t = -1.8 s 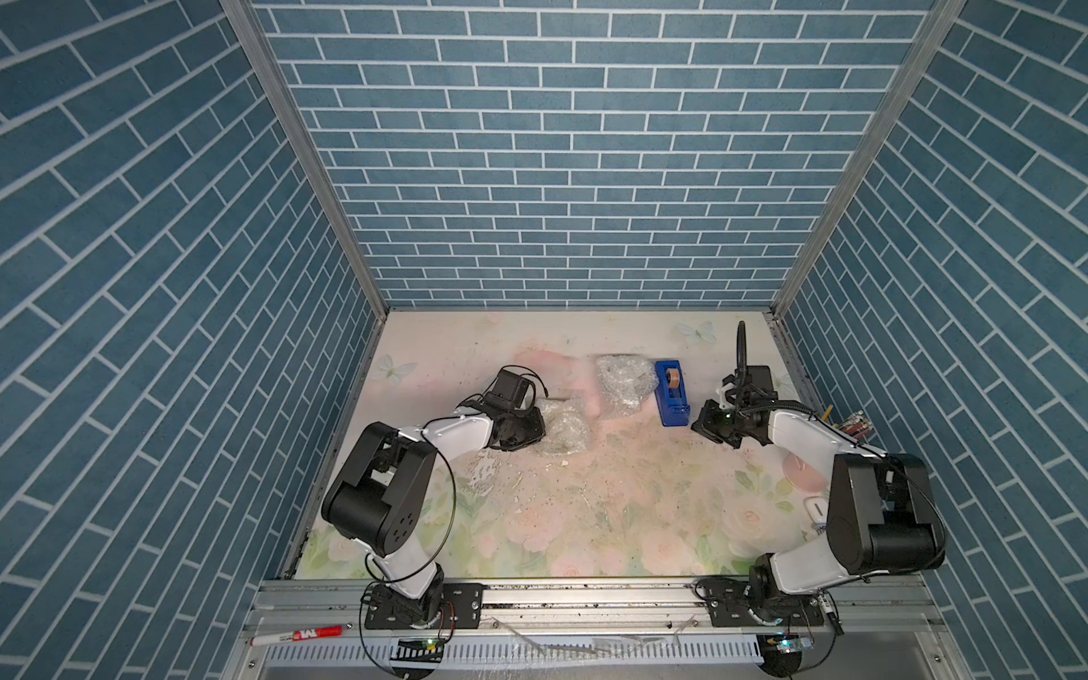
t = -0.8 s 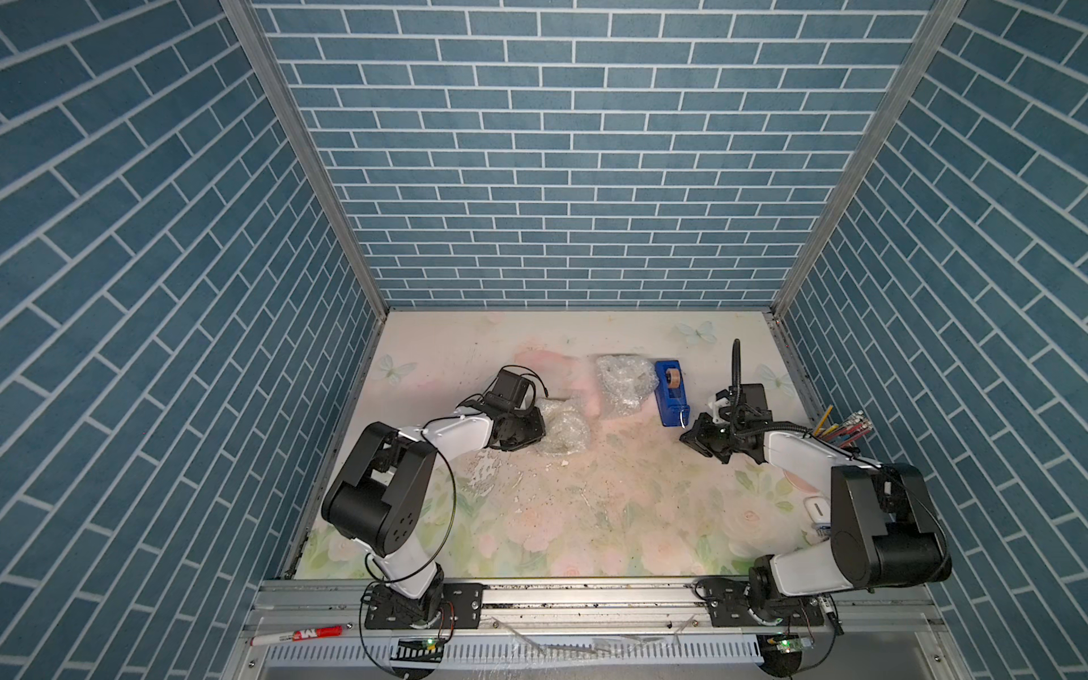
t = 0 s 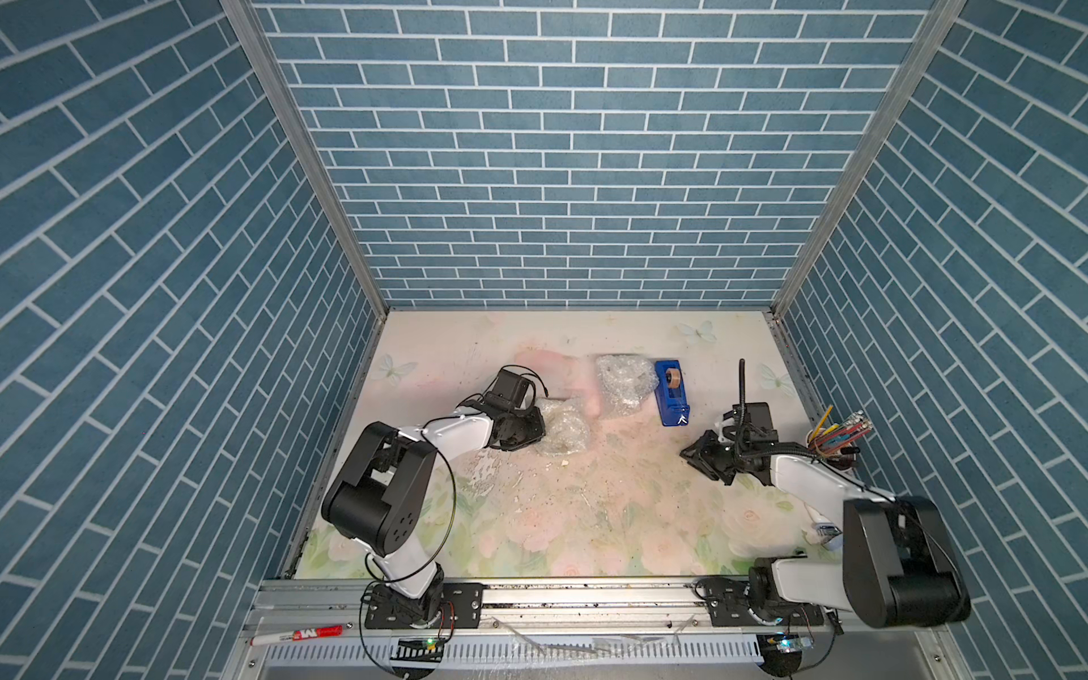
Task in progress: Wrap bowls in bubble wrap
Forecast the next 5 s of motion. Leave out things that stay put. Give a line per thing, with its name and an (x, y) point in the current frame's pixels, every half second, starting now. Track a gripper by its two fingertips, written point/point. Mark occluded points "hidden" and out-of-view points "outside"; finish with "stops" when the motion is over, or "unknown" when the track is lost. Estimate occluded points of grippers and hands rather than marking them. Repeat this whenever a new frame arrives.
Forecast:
robot's right gripper: (682, 454)/(688, 461) (681, 433)/(693, 440) (680, 419)/(688, 423) (679, 423)/(679, 423) (681, 436)/(681, 436) (641, 417)/(641, 417) (574, 414)/(574, 414) (564, 418)/(564, 418) (568, 425)/(568, 425) (569, 427)/(569, 427) (552, 421)/(552, 421)

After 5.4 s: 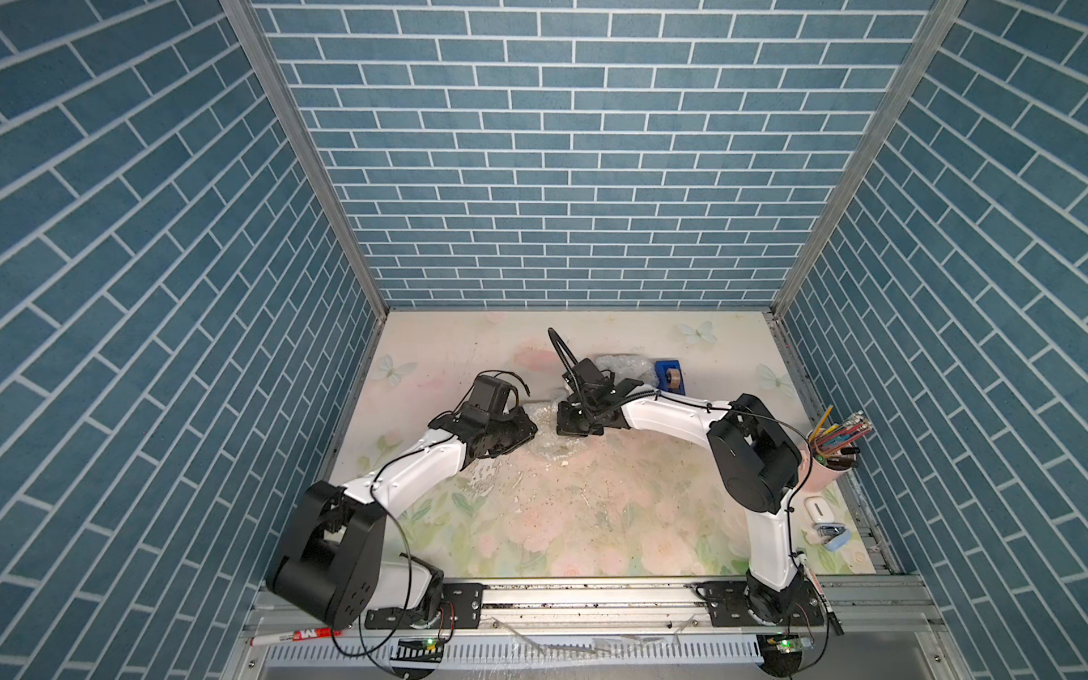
robot's left gripper: (527, 434)/(536, 428) (543, 432)/(549, 427) (559, 429)/(559, 429) (558, 440)/(558, 440) (557, 439)/(557, 439) (557, 438)/(557, 438) (555, 440)/(557, 438) (552, 404)/(566, 394) (419, 382)/(463, 370) (391, 433)/(433, 421) (415, 408)/(455, 403)
robot's right gripper: (560, 429)/(560, 429) (558, 430)/(558, 430) (555, 430)/(555, 430) (552, 421)/(562, 423) (554, 414)/(557, 415) (557, 420)/(558, 420) (554, 400)/(558, 402) (576, 397)/(582, 398) (685, 423)/(730, 425) (751, 416)/(796, 429) (735, 405)/(776, 414)

